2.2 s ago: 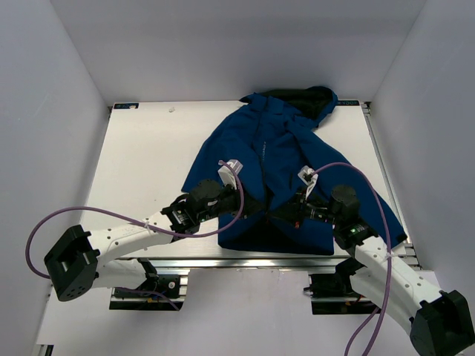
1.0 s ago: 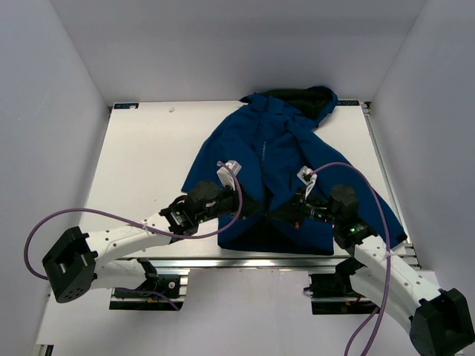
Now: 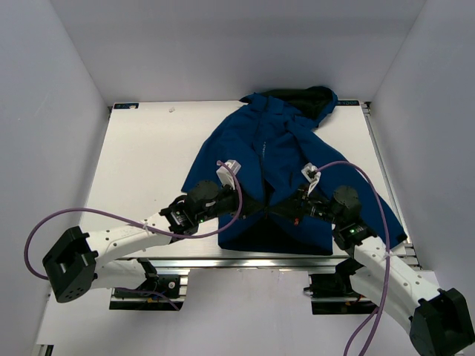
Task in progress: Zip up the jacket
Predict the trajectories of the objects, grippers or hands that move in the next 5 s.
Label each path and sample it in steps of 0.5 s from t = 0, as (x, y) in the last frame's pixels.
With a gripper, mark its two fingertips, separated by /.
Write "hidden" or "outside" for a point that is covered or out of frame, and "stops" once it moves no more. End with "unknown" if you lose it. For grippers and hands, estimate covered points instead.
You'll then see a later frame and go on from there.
robot's left gripper: (263, 205)/(263, 205) (262, 207)/(262, 207) (262, 206)/(262, 206) (263, 207)/(263, 207) (264, 206)/(264, 206) (264, 205)/(264, 205) (264, 205)/(264, 205) (265, 202)/(265, 202) (261, 217)/(267, 220) (249, 212)/(262, 217) (255, 210)/(263, 211)
robot's right gripper: (268, 208)/(268, 208) (268, 213)/(268, 213) (268, 215)/(268, 215) (268, 214)/(268, 214) (268, 211)/(268, 211) (269, 208)/(269, 208) (269, 207)/(269, 207) (271, 197)/(271, 197) (273, 189)/(273, 189) (272, 201)/(272, 201) (272, 204)/(272, 204)

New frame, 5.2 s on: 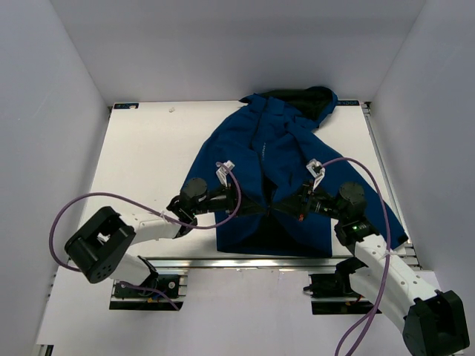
robot's left gripper: (259, 209)/(265, 210) (265, 207)/(266, 207) (263, 211)/(264, 210) (259, 209)/(267, 208) (266, 214)/(268, 210) (266, 219)/(267, 212) (258, 203)/(262, 205) (242, 203)/(260, 215) (249, 199)/(268, 213) (255, 192)/(274, 205) (261, 194)/(271, 200)
robot's right gripper: (272, 204)/(272, 204) (271, 207)/(271, 207) (272, 207)/(272, 207) (271, 206)/(271, 206) (271, 205)/(271, 205) (271, 206)/(271, 206) (274, 201)/(274, 201) (276, 191)/(276, 191) (276, 190)/(276, 190) (275, 192)/(275, 192) (274, 194)/(274, 194)

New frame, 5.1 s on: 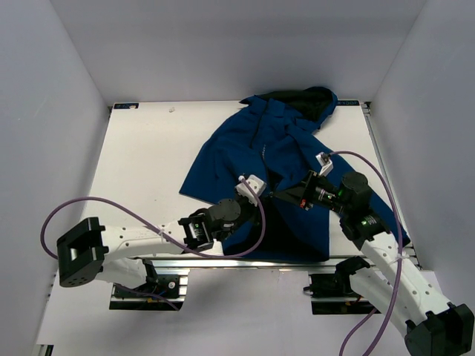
robot's left gripper: (264, 195)/(268, 198) (264, 199)/(265, 199) (263, 201)/(263, 201) (264, 202)/(264, 202) (267, 199)/(267, 199) (264, 202)/(264, 203) (264, 204)/(265, 204) stops
robot's right gripper: (274, 193)/(274, 193) (272, 196)/(273, 196) (278, 193)/(285, 188) (277, 204)/(284, 192) (262, 225)/(271, 210) (257, 224)/(271, 209) (264, 225)/(278, 210) (267, 223)/(280, 209) (263, 216)/(274, 206) (265, 212)/(274, 203) (267, 212)/(274, 206)

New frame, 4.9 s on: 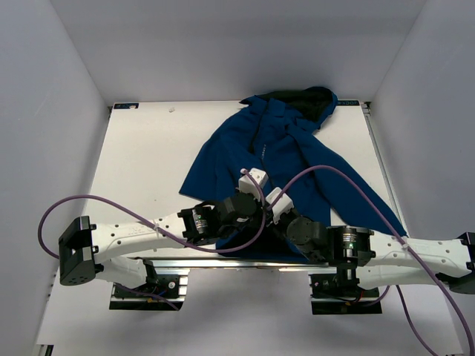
robot's left gripper: (266, 207)/(266, 207) (266, 207)/(266, 207) (265, 208)/(266, 208) (265, 211)/(265, 211) (260, 214)/(261, 214) (242, 198)/(263, 215) (247, 191)/(263, 209) (252, 194)/(261, 205) (257, 201)/(257, 201) (255, 201)/(255, 201) (251, 207)/(251, 207)
robot's right gripper: (267, 212)/(273, 206) (269, 213)/(273, 209) (273, 209)/(273, 209) (271, 207)/(271, 207) (267, 203)/(267, 203) (269, 204)/(269, 204) (268, 198)/(268, 198) (268, 198)/(268, 198) (266, 195)/(266, 195) (264, 181)/(264, 181) (272, 145)/(272, 145)

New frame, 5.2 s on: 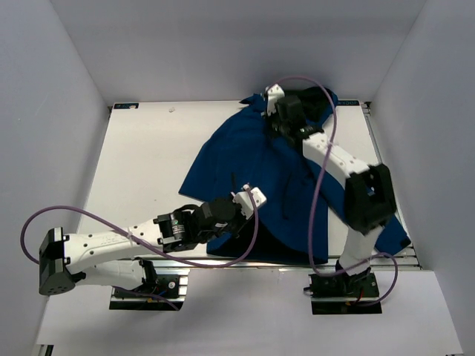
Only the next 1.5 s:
blue hooded jacket: (284, 182) (284, 187) (282, 197) (281, 199)
robot's left gripper: (251, 214)/(251, 214) (250, 236)/(250, 236) (230, 268)/(230, 269) (227, 232)/(250, 246)
robot's right gripper: (270, 125)/(270, 125) (283, 80)/(283, 80) (319, 58)/(319, 58) (291, 72)/(314, 71)

